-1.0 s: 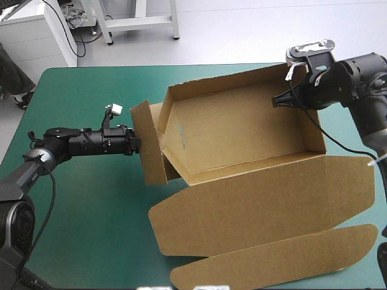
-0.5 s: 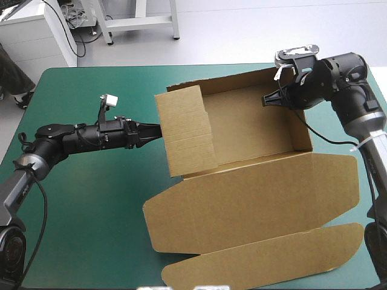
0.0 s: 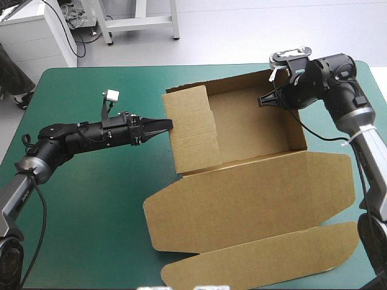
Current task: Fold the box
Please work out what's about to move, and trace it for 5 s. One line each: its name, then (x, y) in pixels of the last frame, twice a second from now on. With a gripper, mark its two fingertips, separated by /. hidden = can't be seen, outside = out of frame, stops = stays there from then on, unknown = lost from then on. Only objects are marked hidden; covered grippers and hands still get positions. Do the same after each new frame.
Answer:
brown cardboard box: (247, 184) (238, 186) (231, 190) (227, 193) (213, 194) (206, 192) (206, 190) (206, 189) (207, 190) (221, 194) (226, 192)
left gripper: (172, 122)/(173, 126) (168, 125)/(168, 129) (168, 130)/(167, 135) (166, 136)/(165, 140) (163, 131)/(161, 135) (162, 124)/(159, 128) (160, 126)/(157, 130) (161, 126)/(159, 130) (165, 128)/(163, 132) (178, 134)/(176, 138) (183, 125)/(181, 129)
right gripper: (283, 101)/(293, 101) (272, 104)/(281, 104) (258, 110)/(267, 108) (253, 114)/(262, 112) (246, 121)/(255, 120) (243, 124)/(251, 123) (243, 125)/(250, 124) (243, 126)/(252, 125) (243, 131)/(254, 129) (241, 131)/(262, 125) (248, 122)/(272, 116)

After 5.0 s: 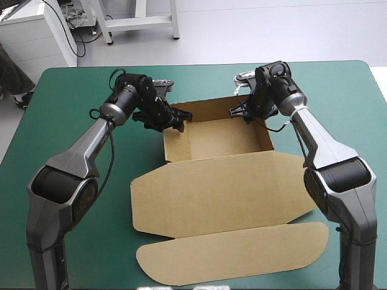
brown cardboard box: (226, 192) (226, 192) (226, 192) (238, 188) (258, 180) (285, 173) (339, 170) stops
left gripper: (184, 127)/(181, 132) (174, 99)/(172, 104) (118, 117)/(116, 125) (78, 163)/(75, 172) (68, 208)/(65, 216) (59, 244)/(56, 251) (56, 243)/(52, 251) (55, 244)/(52, 251) (56, 245)/(52, 252) (58, 246)/(55, 253) (64, 245)/(60, 252)
right gripper: (248, 123)/(272, 117) (254, 108)/(279, 101) (253, 108)/(277, 103) (266, 113)/(286, 109) (292, 112)/(306, 111) (325, 112)/(333, 113) (386, 116)/(386, 118) (386, 116)/(386, 119) outside (333, 58)/(341, 60) (345, 148)/(354, 150)

